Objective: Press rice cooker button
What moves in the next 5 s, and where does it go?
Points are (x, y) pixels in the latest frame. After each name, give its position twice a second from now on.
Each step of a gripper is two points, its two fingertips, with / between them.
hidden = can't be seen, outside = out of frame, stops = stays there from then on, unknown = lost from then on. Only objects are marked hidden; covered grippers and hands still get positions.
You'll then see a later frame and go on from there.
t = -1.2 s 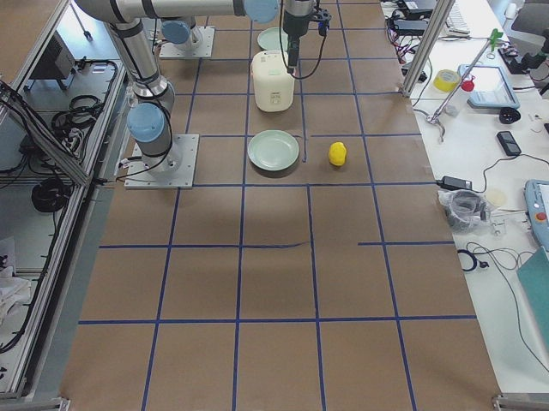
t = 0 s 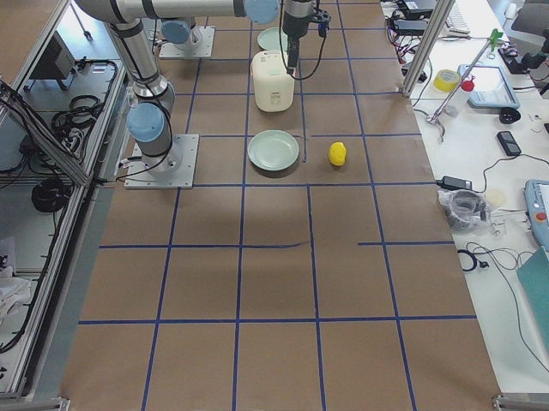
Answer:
black robot gripper: (290, 74)/(292, 74) (287, 74)/(289, 74) (287, 72)/(289, 72) (288, 69)/(290, 69) (284, 61)/(286, 61) (282, 63)/(284, 63) (280, 67)/(282, 67) (278, 71)/(280, 71) (276, 73)/(278, 73) (276, 74)/(277, 74) (278, 69)/(280, 69)

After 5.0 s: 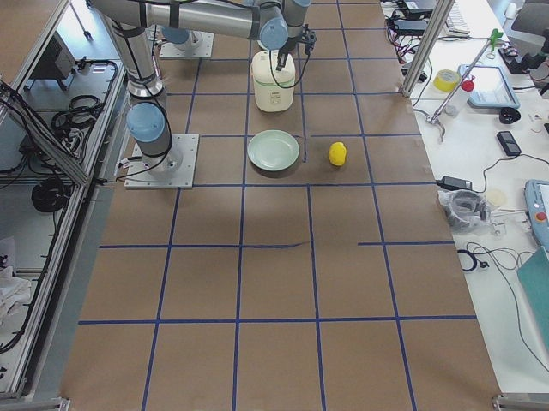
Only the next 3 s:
cream rice cooker lid: (273, 64) (270, 44) (270, 36) stops
black robot gripper: (278, 70)/(280, 70) (284, 58)/(286, 58) (288, 58)/(290, 58) (290, 64)/(292, 64) (292, 71)/(294, 71) stops

